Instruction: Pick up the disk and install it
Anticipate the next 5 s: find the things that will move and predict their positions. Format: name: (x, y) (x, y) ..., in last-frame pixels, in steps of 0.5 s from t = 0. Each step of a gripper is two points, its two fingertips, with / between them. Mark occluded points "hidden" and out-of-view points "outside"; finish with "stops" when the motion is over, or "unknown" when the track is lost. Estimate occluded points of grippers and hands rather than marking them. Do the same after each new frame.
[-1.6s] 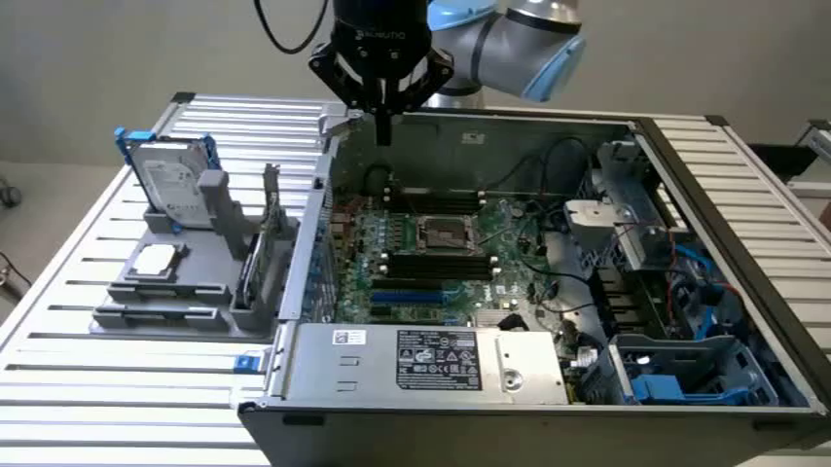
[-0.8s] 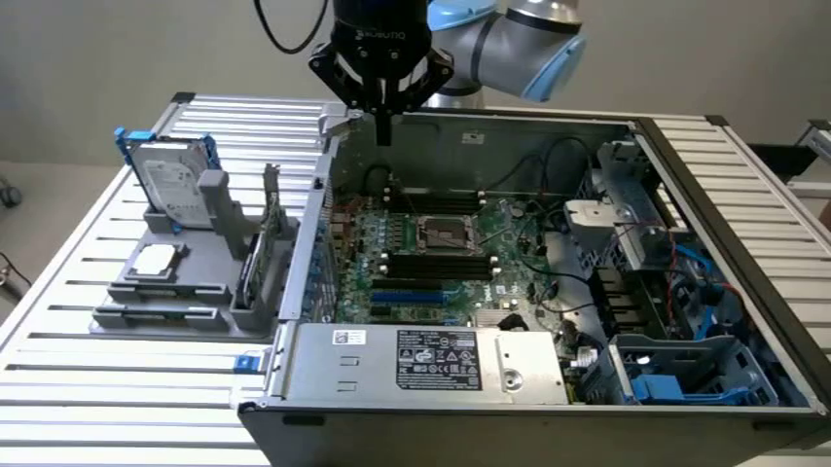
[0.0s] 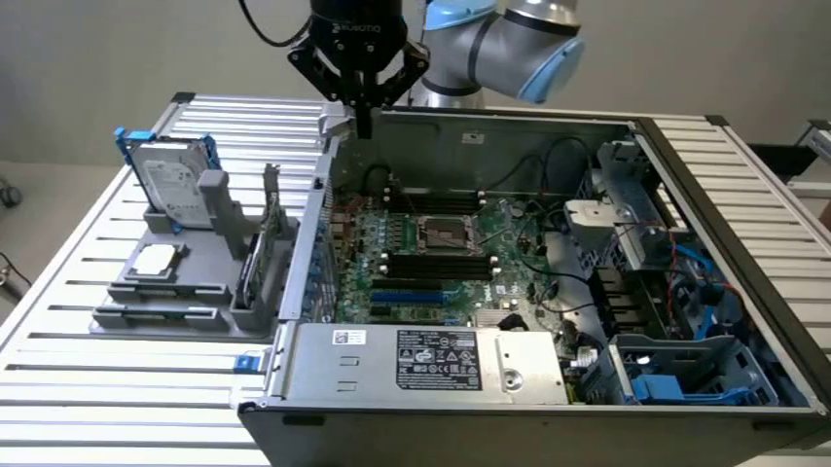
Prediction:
gripper: (369, 142)/(368, 142) (348, 136)/(348, 136) (328, 133)/(327, 133) (308, 130)/(308, 130) (288, 127)/(288, 127) (269, 124)/(269, 124) (250, 121)/(250, 121) (232, 117)/(232, 117) (213, 115)/(212, 115) (193, 114)/(193, 114) (173, 113)/(173, 113)

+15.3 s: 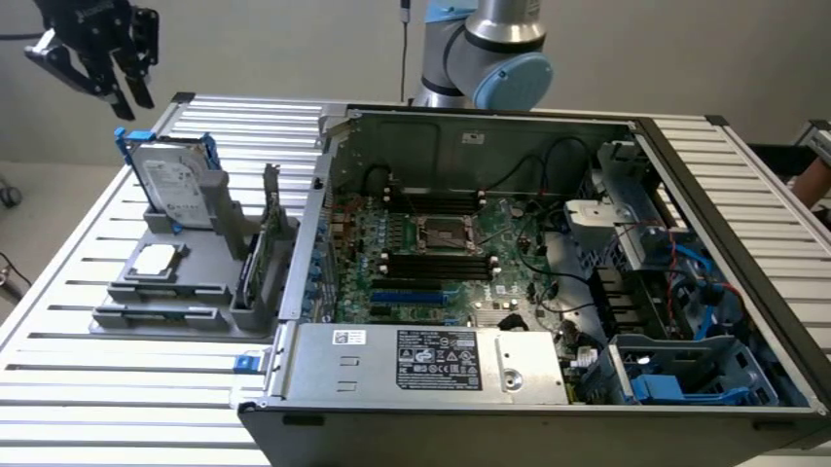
gripper: (149, 113)/(132, 125) (149, 115)/(134, 128) (150, 117)/(136, 130) (150, 119)/(139, 132) (151, 117)/(139, 135) (150, 119)/(139, 137) (150, 121)/(139, 138) (148, 123)/(138, 140) (144, 123)/(133, 141) stops

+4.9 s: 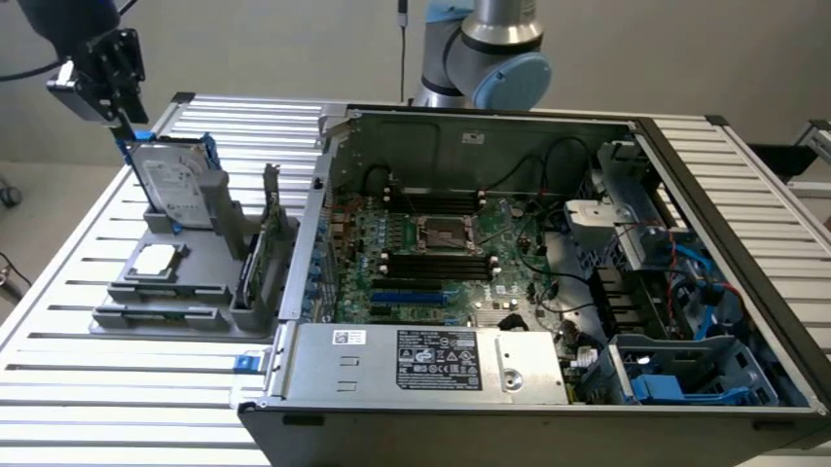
gripper: (142, 128)/(131, 145) (144, 130)/(133, 147) (146, 133)/(136, 150) (150, 138)/(139, 155) (153, 143)/(143, 161) (155, 149)/(146, 166) (158, 154)/(149, 172) (161, 159)/(151, 176) stops

